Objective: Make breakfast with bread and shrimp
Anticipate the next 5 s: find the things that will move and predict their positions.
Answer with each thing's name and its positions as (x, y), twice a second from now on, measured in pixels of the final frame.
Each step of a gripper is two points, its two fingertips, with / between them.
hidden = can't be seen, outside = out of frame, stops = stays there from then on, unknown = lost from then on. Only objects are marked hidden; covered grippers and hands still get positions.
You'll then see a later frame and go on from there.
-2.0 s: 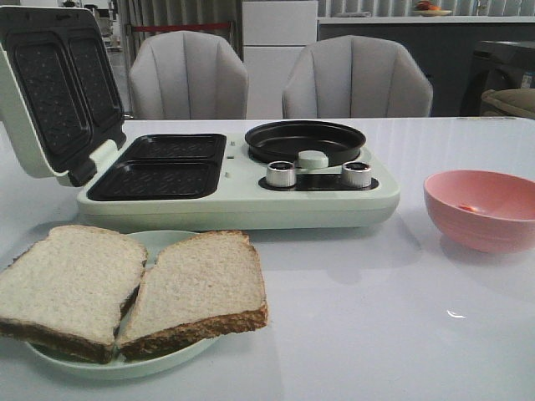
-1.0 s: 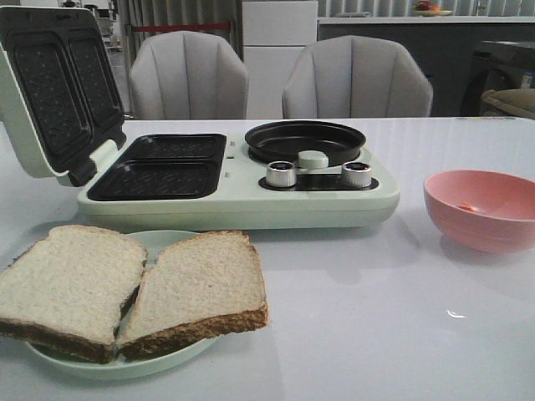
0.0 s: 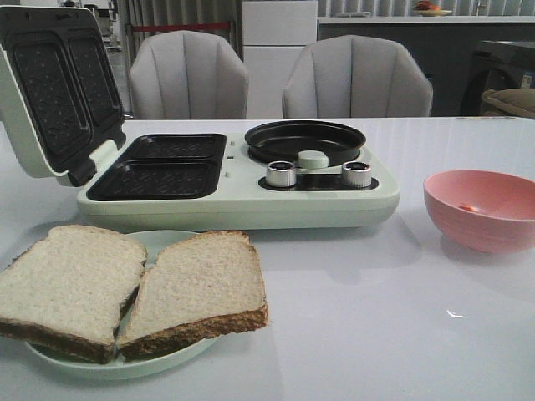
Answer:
bread slice: (69, 290) (69, 290) (69, 290) (69, 290) (69, 290) (74, 289) (88, 265) (91, 149) (122, 69) (167, 67) (171, 113)
robot's left gripper: outside outside outside outside outside (14, 292)/outside (11, 274)/(1, 293) (5, 155)/outside (64, 20)/(63, 39) (129, 40)/(128, 53) (140, 103)/(139, 115)

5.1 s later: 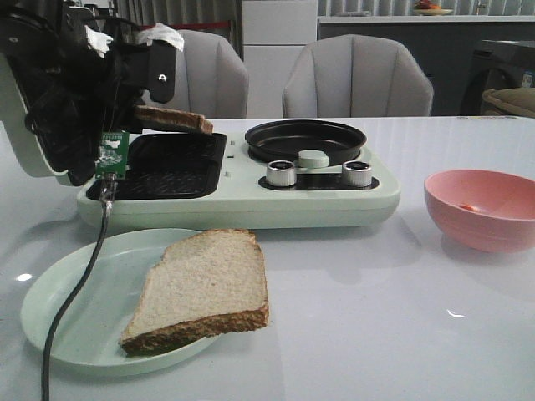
bread slice: (171, 120) (174, 130) (173, 139) stops
robot's left gripper: (140, 114)/(139, 125) (143, 129)/(143, 143) (136, 120)/(140, 160) outside/(127, 31) outside outside outside outside outside outside outside

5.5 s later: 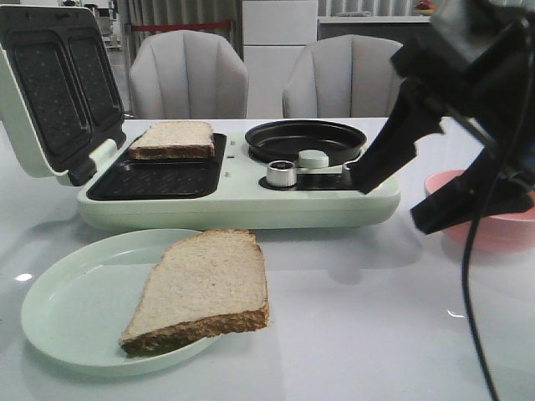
bread slice: (201, 290) (201, 290) (201, 290) (199, 289) (190, 194) (167, 145) (150, 145) (146, 150) (162, 165) stops
robot's right gripper: (371, 178)/(423, 214) (272, 262)/(318, 300) (222, 241)/(262, 281) (233, 259)/(250, 275) (221, 143)/(235, 163) (185, 60)/(199, 76) (170, 108)/(183, 121) (144, 114)/(174, 132) (210, 139)/(244, 141) (259, 61)/(295, 59) outside

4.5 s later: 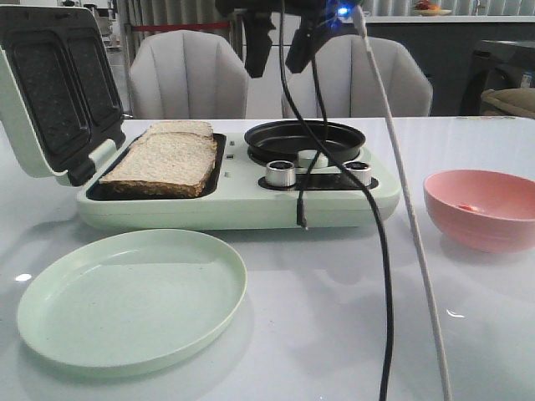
mint green sandwich maker lid: (59, 92) (59, 92) (59, 92) (59, 92) (59, 92) (59, 92) (59, 92) (59, 92) (59, 92) (59, 92) (80, 91)
robot's left gripper: outside outside outside outside outside outside outside outside outside outside (12, 46)/(25, 19)
robot's right gripper: (259, 63)/(295, 61) outside outside outside outside outside outside stops

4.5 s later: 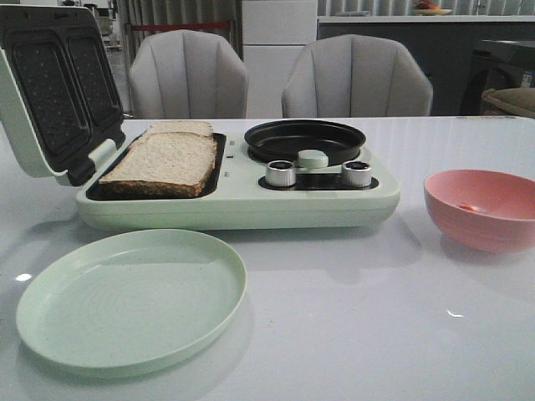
mint green sandwich maker lid: (59, 92) (79, 91) (105, 98) (150, 136) (157, 142) stops
robot's left gripper: outside (12, 46)/(25, 19) (107, 34)/(120, 7) (196, 110)/(216, 92) (188, 112)/(209, 98) (63, 3)/(88, 3) outside outside outside outside outside

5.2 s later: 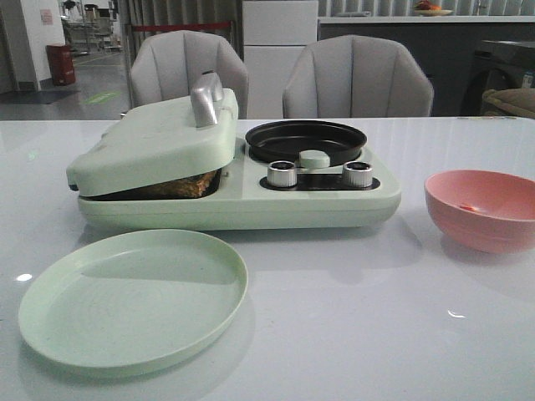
pink bowl: (487, 210) (487, 210) (487, 210) (487, 210) (487, 209) (473, 142) (376, 39) (308, 28) (298, 65) (301, 78) (312, 38)
shrimp: (468, 211) (468, 211) (468, 211) (468, 211) (470, 210) (459, 147) (349, 48) (284, 51) (286, 96) (292, 135) (285, 149)
shrimp: hidden hidden hidden hidden hidden hidden hidden (306, 64) (311, 110) (317, 148) (319, 150)
robot's right gripper: outside outside outside outside outside (528, 183)/outside (412, 27)/(427, 30) (339, 8)/(353, 9) (335, 59)/(348, 53) (319, 58)/(328, 46) (361, 2)/outside

